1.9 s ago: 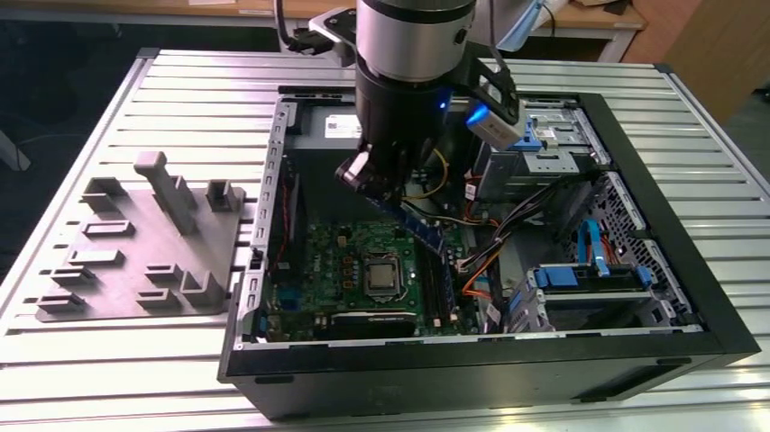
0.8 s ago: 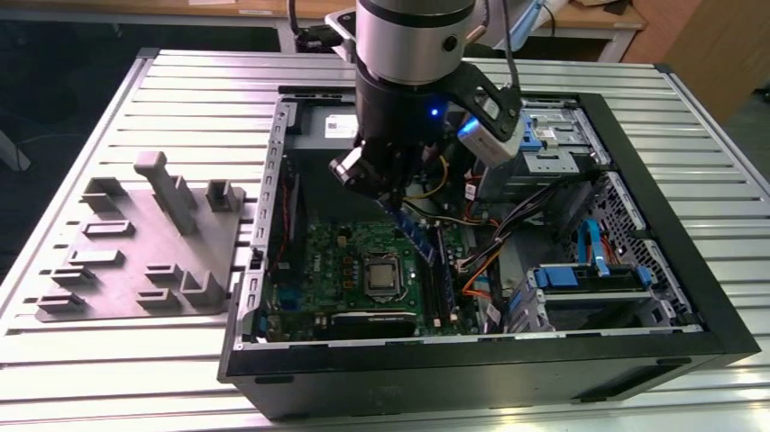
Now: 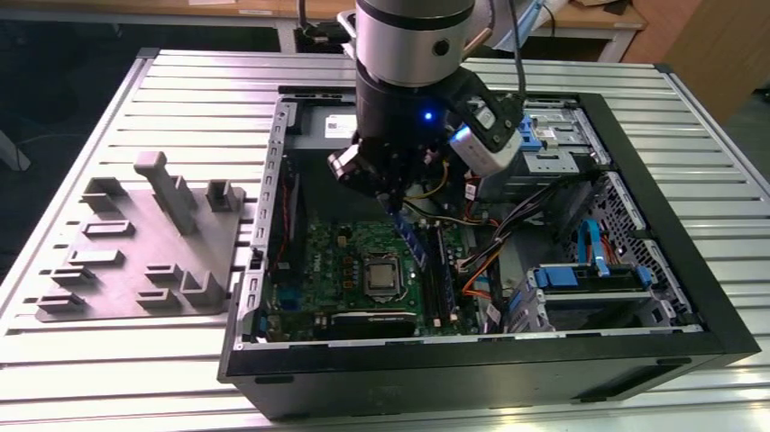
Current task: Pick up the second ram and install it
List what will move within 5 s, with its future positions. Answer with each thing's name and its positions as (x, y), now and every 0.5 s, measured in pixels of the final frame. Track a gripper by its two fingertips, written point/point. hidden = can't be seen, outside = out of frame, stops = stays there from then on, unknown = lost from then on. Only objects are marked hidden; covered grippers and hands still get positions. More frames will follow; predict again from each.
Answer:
dark blue RAM stick: (396, 210) (396, 210) (396, 210) (396, 210) (395, 211) (395, 211) (399, 211) (405, 212) (411, 215) stops
gripper: (394, 210)/(392, 211) (394, 211)/(392, 211) (395, 212)/(393, 212) (396, 212)/(393, 213) (396, 213)/(394, 213) (397, 214)/(394, 214) (398, 214)/(396, 214) (408, 215)/(406, 215) (414, 217)/(411, 217) stops

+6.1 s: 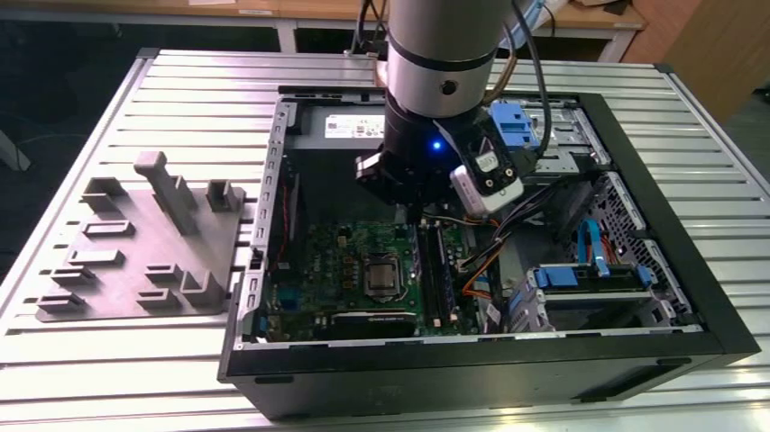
dark blue RAM stick: (415, 226) (416, 228) (418, 231) (421, 234) (421, 237) (420, 240) (422, 242) (426, 244) (429, 246) stops
gripper: (415, 222)/(413, 222) (416, 224)/(414, 224) (418, 226)/(416, 226) (420, 229)/(418, 229) (420, 230)/(418, 230) (419, 233)/(417, 233) (421, 235)/(419, 235) (425, 236)/(423, 237) (429, 238)/(427, 238) stops

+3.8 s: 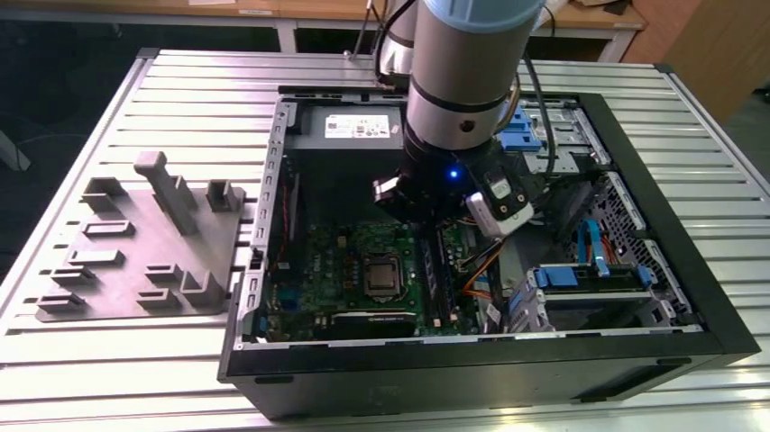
dark blue RAM stick: (428, 245) (429, 248) (430, 250) (430, 251) (431, 253) (432, 255) (432, 257) stops
gripper: (428, 237)/(426, 237) (430, 240)/(428, 240) (430, 241)/(428, 241) (430, 242)/(428, 242) (431, 244)/(429, 244) (433, 246)/(431, 246) (433, 248)/(431, 248) stops

